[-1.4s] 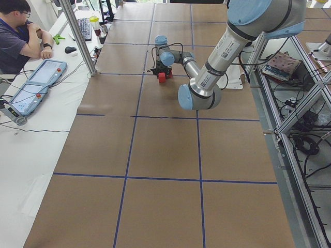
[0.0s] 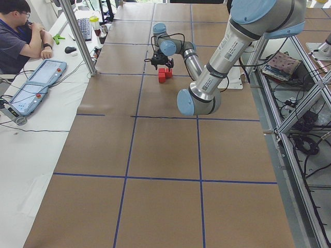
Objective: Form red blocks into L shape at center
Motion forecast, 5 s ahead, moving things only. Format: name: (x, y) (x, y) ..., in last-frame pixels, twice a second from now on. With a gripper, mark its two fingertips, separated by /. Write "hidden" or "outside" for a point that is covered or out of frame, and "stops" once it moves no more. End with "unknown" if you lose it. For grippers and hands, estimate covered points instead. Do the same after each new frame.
robot's left gripper: (168, 72)/(157, 70) (162, 86)/(154, 79) (152, 113)/(152, 102) (149, 152)/(154, 137) (161, 179)/(166, 161) stops

